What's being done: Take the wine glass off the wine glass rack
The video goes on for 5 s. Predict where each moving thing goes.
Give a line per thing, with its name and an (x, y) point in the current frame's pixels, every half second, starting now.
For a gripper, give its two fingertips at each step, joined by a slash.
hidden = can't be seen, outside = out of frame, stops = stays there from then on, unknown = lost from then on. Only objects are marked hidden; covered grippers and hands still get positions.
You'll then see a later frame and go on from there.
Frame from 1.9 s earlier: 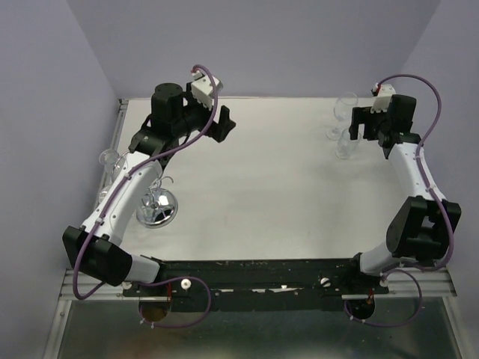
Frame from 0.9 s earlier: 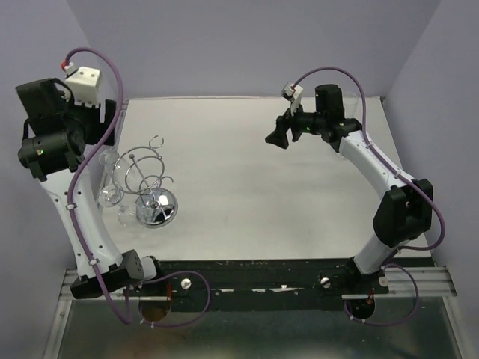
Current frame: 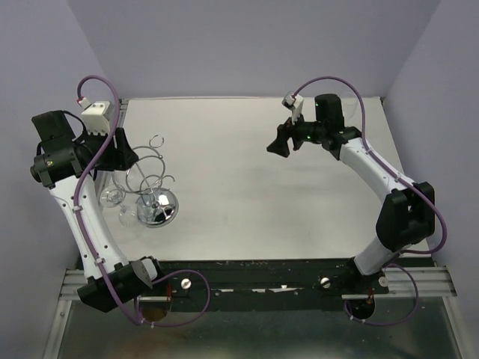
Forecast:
chrome wire glass rack: (150, 187) (150, 187) (150, 187) (151, 186) (155, 181) (160, 174) (170, 165) (194, 155) (217, 147) (227, 145) (227, 145)
clear long-stemmed wine glass: (120, 207) (121, 207) (121, 207) (122, 207) (127, 200) (132, 193) (143, 182) (166, 167) (189, 157) (200, 154) (201, 155)
short clear footed glass: (116, 165) (116, 165) (116, 165) hidden hidden hidden hidden hidden (213, 117) stops
robot's left gripper: (122, 155)/(139, 156) (136, 152)/(146, 155) (135, 156)/(142, 157) (140, 157)/(143, 158) (143, 156)/(143, 156) (148, 147)/(148, 147) (165, 133)/(165, 133) (186, 121)/(186, 121) (225, 114)/(225, 114) (227, 96)/(242, 105) (164, 86)/(189, 99)
robot's right gripper: (267, 149)/(278, 135) (268, 149)/(279, 136) (268, 151)/(279, 137) (268, 150)/(280, 136) (269, 151)/(282, 137) (272, 153)/(285, 137) (275, 153)/(288, 136) stops

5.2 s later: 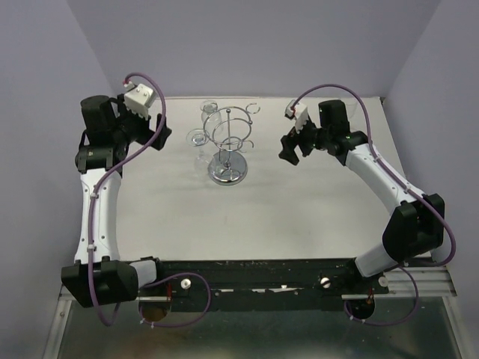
clear long-stemmed wine glass: (201, 155) (201, 155) (201, 155) (201, 155) (202, 154) (200, 154) (191, 157) (184, 148) (180, 116) (190, 104) (197, 100)
robot's left gripper: (148, 116)/(171, 129) (170, 147)/(185, 161) (186, 141)/(196, 152) (197, 145)/(204, 153) (202, 146)/(204, 147) (203, 144)/(203, 144) (190, 149)/(190, 149) (179, 141)/(179, 141) (177, 104)/(177, 104) (181, 85)/(181, 85) (183, 84)/(183, 84)
robot's right gripper: (279, 155)/(293, 138) (279, 156)/(293, 139) (281, 155)/(294, 139) (282, 154)/(297, 139) (279, 160)/(293, 145) (277, 162)/(291, 147) (273, 165)/(287, 149) (273, 163)/(286, 145) (291, 130)/(309, 112) (273, 106)/(288, 77) (238, 124)/(245, 97)

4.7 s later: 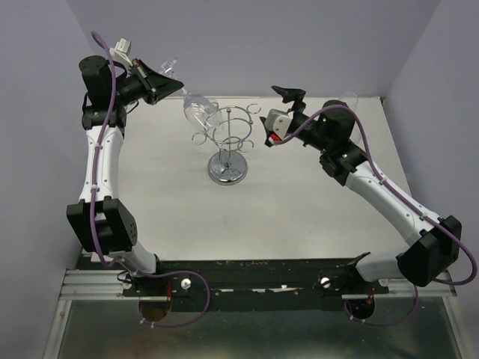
clear long-stemmed wine glass: (194, 102) (199, 99) (207, 106) (210, 109) (212, 109) (224, 85) (270, 73) (305, 95) (311, 120) stops
robot's left gripper: (182, 82)/(182, 82) (185, 82)/(185, 82) (196, 90)/(196, 90) (201, 94)/(201, 94) (200, 95)/(200, 93) (194, 97)/(193, 84) (182, 95)/(181, 83) (175, 95)/(174, 82) (174, 97)/(175, 85) (166, 101)/(170, 91) (163, 107)/(170, 98)
robot's right gripper: (261, 116)/(273, 87) (230, 129)/(234, 103) (221, 131)/(225, 106) (218, 134)/(220, 110) (218, 131)/(220, 112) (220, 115)/(223, 96) (265, 73)/(276, 51) (286, 105)/(298, 86) (295, 108)/(311, 95) (305, 103)/(322, 94) (306, 100)/(322, 93)

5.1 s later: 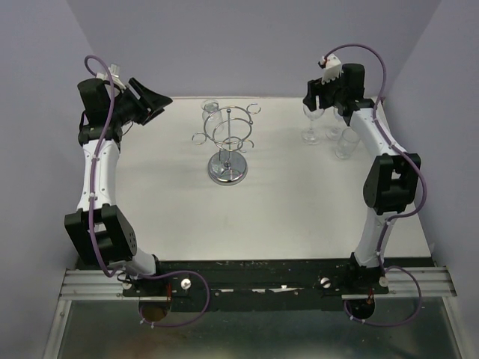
short clear footed glass: (213, 117) (213, 117) (213, 117) (213, 117) (213, 117) (213, 117) (212, 117) (205, 126) stops
robot's left gripper: (163, 107)/(170, 99) (162, 111)/(170, 102) (162, 113)/(170, 104) (164, 114)/(171, 106) (165, 112)/(178, 113) (166, 112)/(182, 117) (178, 121)/(197, 131) (194, 133)/(211, 145) (191, 140)/(208, 152) (181, 128)/(198, 142) (191, 126)/(203, 142)
robot's right gripper: (305, 100)/(321, 94) (305, 103)/(321, 98) (303, 100)/(324, 95) (306, 85)/(328, 78) (304, 115)/(322, 105) (276, 137)/(287, 119) (256, 129)/(267, 114) (247, 106)/(260, 93) (251, 107)/(265, 93) (265, 115)/(281, 100) (272, 124)/(288, 108)

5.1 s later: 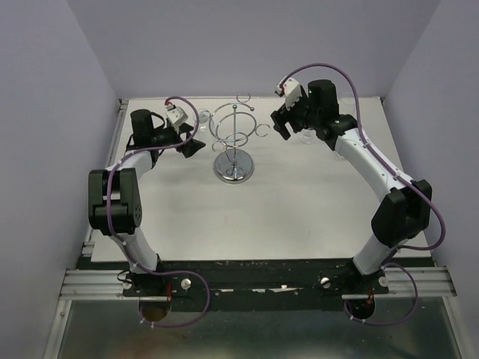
short clear footed glass: (204, 126) (204, 126) (204, 126) (203, 125) (197, 121) (184, 114) (175, 122) (177, 149) (184, 177) (186, 199) (183, 207)
robot's left gripper: (193, 127)/(205, 143) (202, 121)/(212, 137) (205, 120)/(214, 134) (207, 122)/(214, 135) (200, 116)/(210, 128) (189, 113)/(200, 124) (174, 111)/(188, 122) (182, 143)/(192, 145) (190, 178)/(193, 167) (195, 202)/(196, 185) (195, 215)/(197, 196)
robot's right gripper: (274, 127)/(290, 110) (279, 135)/(294, 118) (280, 136)/(295, 118) (280, 136)/(295, 118) (280, 136)/(295, 118) (280, 136)/(295, 118) (284, 128)/(300, 108) (275, 112)/(287, 92) (237, 176)/(238, 151) (228, 204)/(219, 184) (208, 218)/(193, 200)

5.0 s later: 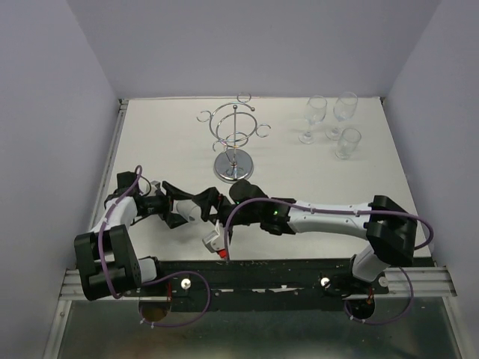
short clear footed glass: (183, 207) (182, 205) (182, 204) (182, 205) (183, 203) (207, 212) (251, 203) (294, 194) (309, 157) (316, 145) (319, 145)
robot's left gripper: (195, 215)/(197, 197) (194, 213)/(197, 194) (194, 213)/(197, 194) (194, 214)/(197, 195) (188, 211)/(189, 186) (178, 203)/(178, 179) (172, 192)/(174, 170) (149, 166)/(158, 148) (134, 134)/(152, 128) (149, 131)/(168, 130) (147, 116)/(169, 116)
robot's right gripper: (206, 217)/(192, 200) (209, 217)/(191, 204) (205, 212)/(188, 202) (200, 213)/(183, 205) (197, 212)/(183, 204) (212, 222)/(201, 206) (250, 223)/(246, 200) (294, 199)/(303, 182) (311, 151)/(328, 143) (319, 142)/(336, 138) (317, 144)/(334, 139)

